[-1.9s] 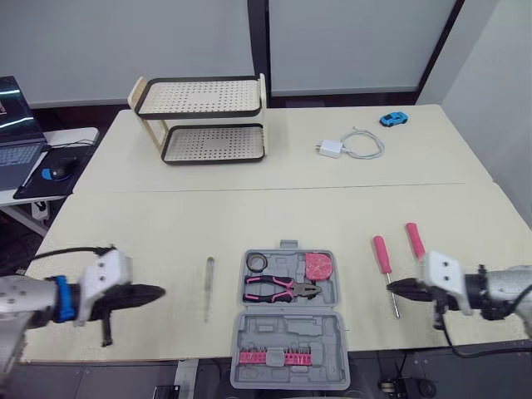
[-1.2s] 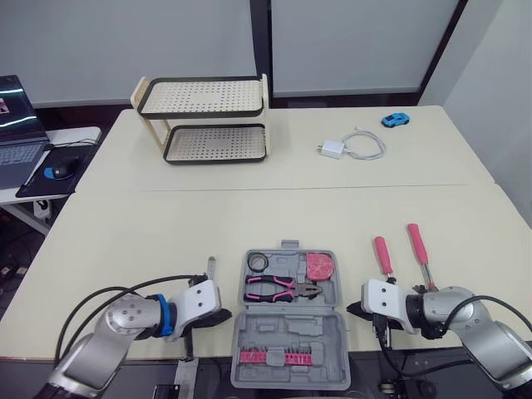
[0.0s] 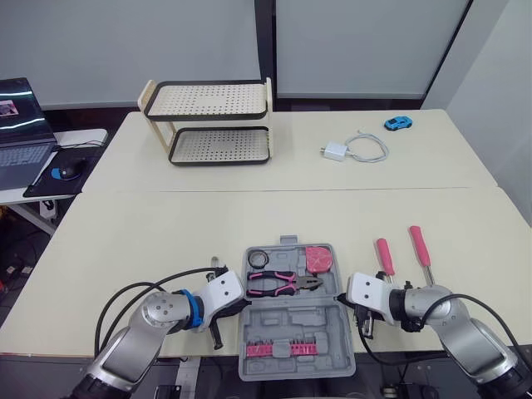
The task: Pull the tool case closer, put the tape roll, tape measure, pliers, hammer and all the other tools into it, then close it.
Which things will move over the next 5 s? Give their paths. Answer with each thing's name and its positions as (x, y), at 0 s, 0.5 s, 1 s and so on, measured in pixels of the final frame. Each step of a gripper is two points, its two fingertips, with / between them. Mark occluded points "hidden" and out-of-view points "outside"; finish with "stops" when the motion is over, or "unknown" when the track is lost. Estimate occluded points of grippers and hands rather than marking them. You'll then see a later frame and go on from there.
gray tool case: (294, 310) (296, 299) (297, 292) (296, 292) (297, 290) (297, 281) (297, 271) stops
pink and black pliers: (283, 283) (288, 272) (289, 266) (288, 266) (286, 265) (287, 257) (288, 249) stops
black tape roll: (258, 259) (264, 248) (268, 241) (265, 242) (262, 243) (264, 236) (265, 227) stops
pink tape measure: (318, 259) (324, 252) (326, 248) (324, 247) (320, 244) (321, 237) (321, 231) stops
left gripper: (250, 300)/(251, 303) (254, 286)/(255, 288) (254, 278)/(254, 281) (250, 280)/(251, 283) (253, 281)/(254, 283) (256, 270)/(257, 273) (258, 261)/(258, 264) stops
right gripper: (337, 297)/(337, 299) (334, 287)/(334, 290) (338, 282)/(338, 285) (345, 282)/(345, 284) (338, 278)/(338, 280) (336, 270)/(336, 273) (335, 262)/(335, 265) stops

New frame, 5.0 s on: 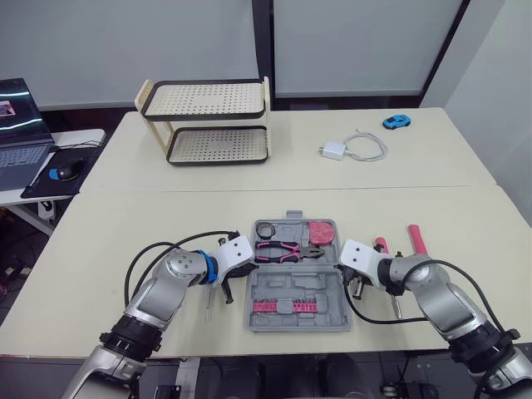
left gripper: (258, 264)/(258, 267) (248, 263)/(249, 266) (221, 258)/(226, 264) (167, 246)/(182, 258) (114, 234)/(138, 253) (112, 230)/(141, 249) (120, 238)/(145, 257) (139, 229)/(153, 263) (184, 247)/(169, 282) (213, 263)/(182, 289) (216, 276)/(190, 289)
right gripper: (336, 265)/(336, 268) (346, 266)/(346, 269) (373, 261)/(369, 268) (425, 246)/(412, 262) (476, 231)/(454, 256) (437, 207)/(415, 237) (347, 207)/(341, 253) (323, 228)/(324, 283) (317, 234)/(318, 288) (316, 240)/(315, 294) (314, 241)/(311, 296)

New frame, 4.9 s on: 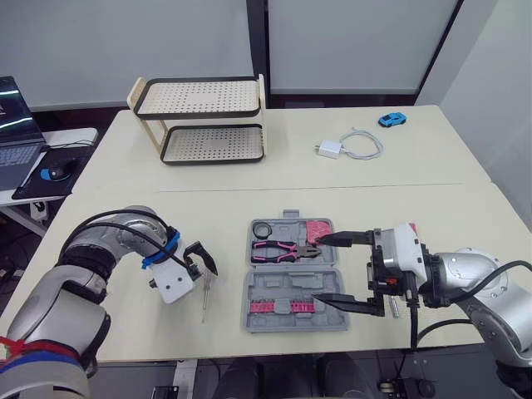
left gripper: (218, 275)/(188, 289) (210, 281)/(199, 287) (209, 282)/(203, 286) (207, 284)/(203, 288) (205, 284)/(204, 288) (206, 286)/(208, 290) (214, 278)/(217, 282) (223, 276)/(227, 281) (220, 279)/(228, 282) (170, 262)/(190, 293) (195, 268)/(212, 298)
right gripper: (314, 240)/(311, 295) (313, 243)/(310, 299) (313, 246)/(310, 302) (310, 249)/(310, 305) (308, 250)/(309, 306) (307, 249)/(307, 304) (308, 252)/(307, 308) (310, 253)/(311, 311) (308, 250)/(310, 308) (302, 251)/(304, 308) (300, 250)/(302, 306)

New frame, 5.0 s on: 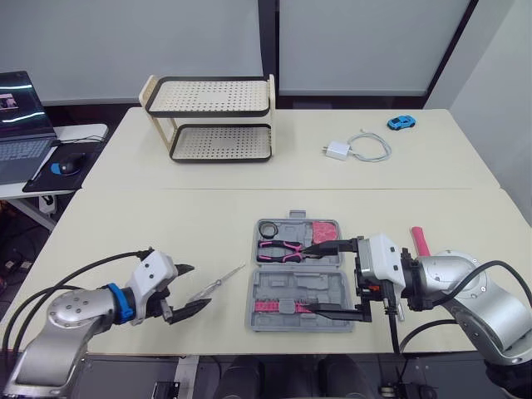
clear tester screwdriver: (216, 284) (216, 284) (215, 284) (212, 285) (216, 279) (247, 270) (276, 273) (285, 274) stops
left gripper: (195, 268)/(212, 298) (203, 272)/(215, 294) (210, 277)/(217, 290) (214, 282)/(217, 287) (217, 277)/(219, 282) (247, 268)/(249, 274) (276, 271)/(276, 277) (284, 272)/(284, 277) (287, 273)/(287, 279) (289, 273)/(289, 280) (293, 271)/(294, 281)
right gripper: (300, 250)/(302, 306) (300, 249)/(301, 304) (300, 247)/(301, 303) (300, 246)/(300, 302) (306, 246)/(305, 301) (325, 248)/(318, 297) (339, 249)/(325, 294) (339, 249)/(324, 295) (338, 245)/(323, 290) (335, 240)/(320, 285) (334, 238)/(318, 282)

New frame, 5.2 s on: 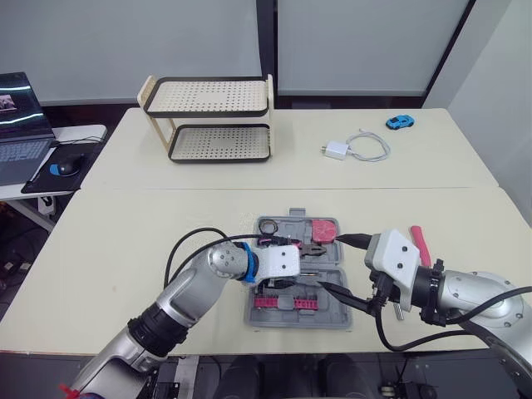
left gripper: (295, 269)/(296, 282) (282, 257)/(282, 260) (283, 265)/(283, 268) (285, 269)/(285, 273) (256, 262)/(260, 275) (218, 252)/(228, 277) (180, 242)/(195, 278) (152, 236)/(175, 265) (138, 239)/(165, 263) (165, 224)/(188, 250) (242, 198)/(257, 236)
right gripper: (334, 238)/(318, 281) (333, 241)/(318, 286) (332, 242)/(316, 287) (332, 241)/(316, 285) (360, 239)/(342, 280) (394, 237)/(375, 275) (428, 234)/(408, 269) (494, 247)/(467, 275) (521, 258)/(485, 281) (516, 265)/(480, 283) (506, 264)/(469, 281)

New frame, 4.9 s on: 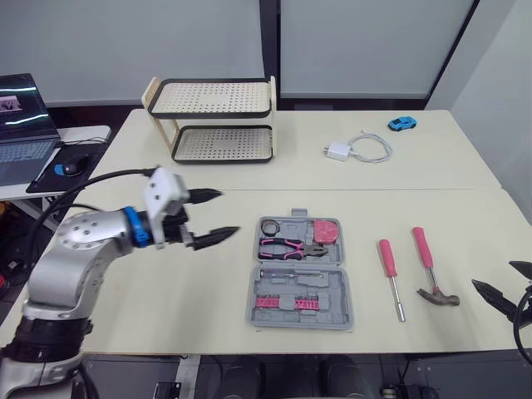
pink-handled hammer: (426, 264) (426, 264) (426, 264) (426, 264) (426, 264) (420, 258) (414, 252) (381, 246) (322, 268) (303, 289) (299, 288)
left gripper: (223, 193)/(240, 227) (320, 218)/(322, 273) (318, 218)/(321, 273) (320, 222)/(325, 278) (324, 225)/(328, 281) (309, 227)/(315, 280) (295, 229)/(302, 278) (263, 235)/(271, 280) (232, 256)/(238, 304) (219, 265)/(218, 315) (219, 269)/(214, 319)
right gripper: (508, 262)/(471, 279) (500, 272)/(462, 287) (469, 268)/(434, 277) (448, 275)/(421, 277) (436, 284)/(420, 278) (433, 273)/(419, 272) (429, 262)/(419, 265) (399, 250)/(393, 257) (342, 266)/(340, 273) (320, 286)/(319, 292) (314, 285)/(313, 291)

